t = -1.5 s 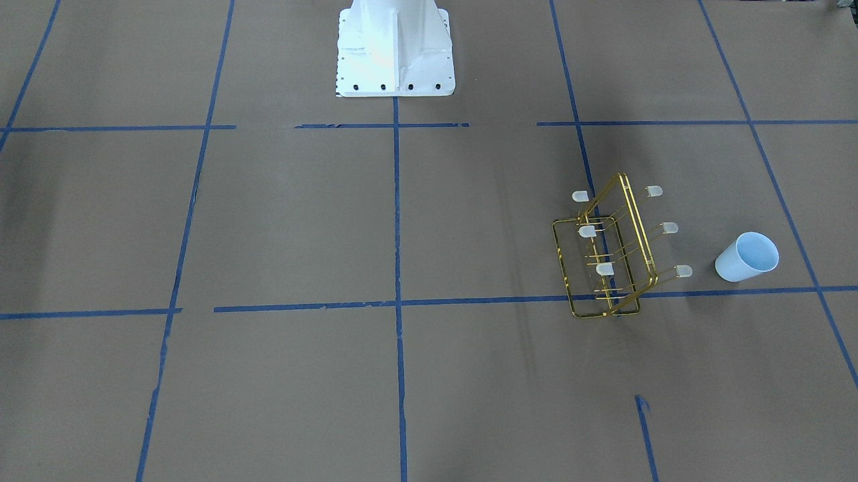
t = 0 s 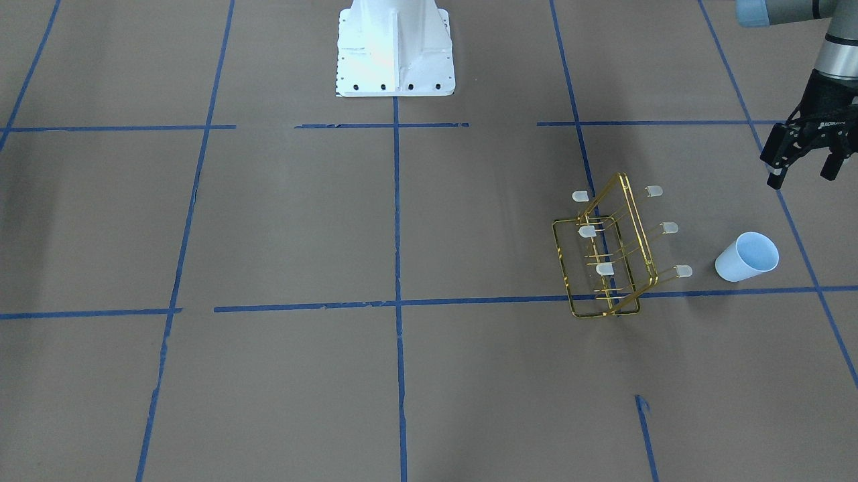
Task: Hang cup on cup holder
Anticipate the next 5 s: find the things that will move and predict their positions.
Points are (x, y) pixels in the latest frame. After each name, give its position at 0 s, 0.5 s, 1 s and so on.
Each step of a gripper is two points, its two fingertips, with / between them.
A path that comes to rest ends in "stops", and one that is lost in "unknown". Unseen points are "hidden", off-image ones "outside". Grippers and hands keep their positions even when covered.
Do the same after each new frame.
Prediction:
robot's left gripper: (827, 179)/(776, 187) (802, 192)/(759, 202) (773, 203)/(734, 216) (753, 222)/(716, 237) (769, 235)/(732, 251) (763, 243)/(727, 260) (753, 251)/(717, 268) (758, 252)/(722, 270) (761, 254)/(725, 273) (771, 258)/(736, 277) (770, 264)/(737, 283)

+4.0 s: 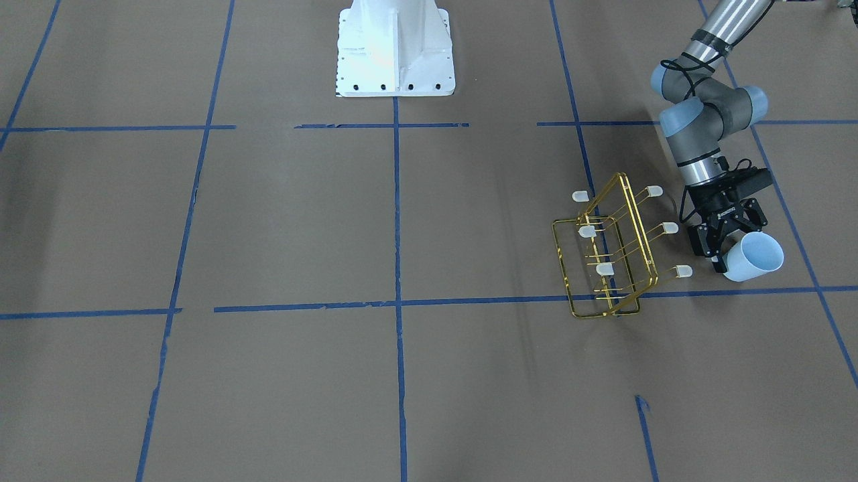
light blue cup: (753, 257) (757, 258) (761, 259) (776, 253) (801, 240) (813, 213) (815, 176) (806, 160) (796, 146) (775, 139) (739, 141)
robot's left gripper: (761, 254)/(725, 273) (771, 258)/(736, 277) (770, 264)/(738, 283) (780, 273)/(755, 288) (810, 262)/(785, 274) (815, 234)/(799, 232) (794, 202)/(813, 186) (777, 179)/(826, 163) (768, 156)/(830, 150) (748, 144)/(808, 148) (710, 149)/(762, 154)

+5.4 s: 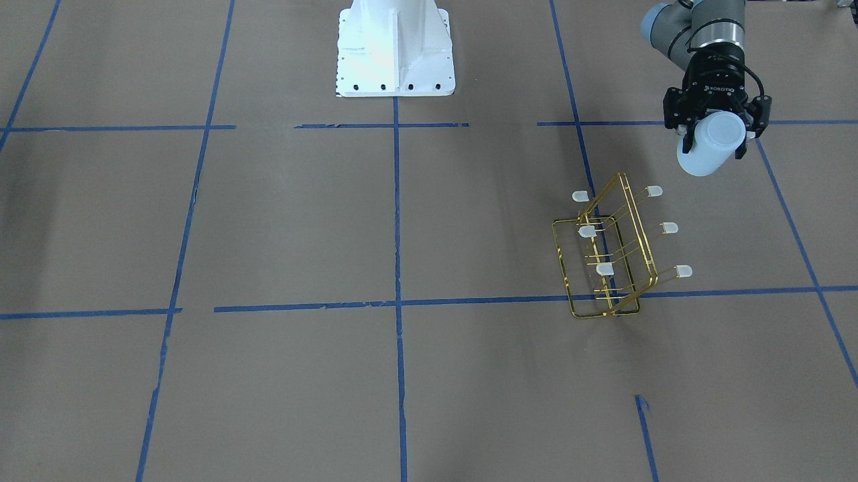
light blue cup: (711, 143) (696, 157) (682, 171) (668, 180) (658, 192) (647, 203) stops
robot's left gripper: (690, 151)/(739, 155) (679, 163)/(725, 167) (666, 179)/(710, 181) (652, 190)/(696, 191) (655, 195)/(697, 197) (646, 194)/(698, 196) (646, 183)/(705, 186) (646, 162)/(712, 161) (672, 164)/(740, 153) (744, 184)/(801, 163) (835, 203)/outside

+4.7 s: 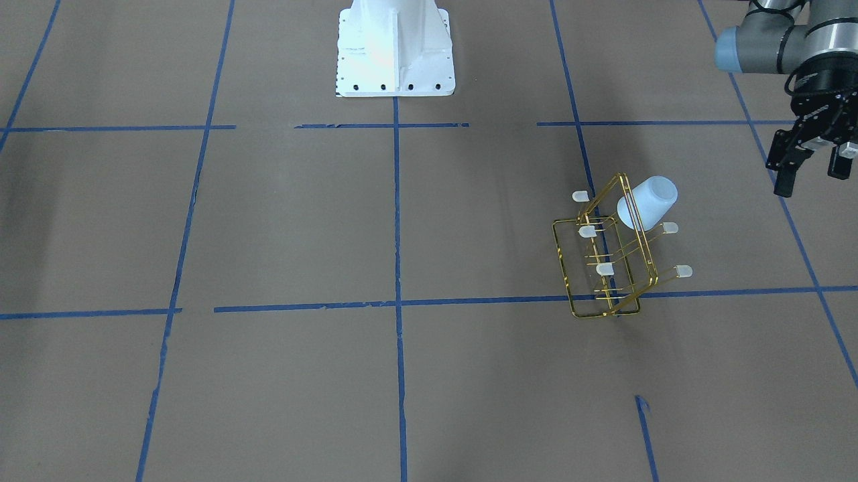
robot's left gripper: (783, 195)/(834, 177) (856, 200)/outside outside outside outside outside outside stops

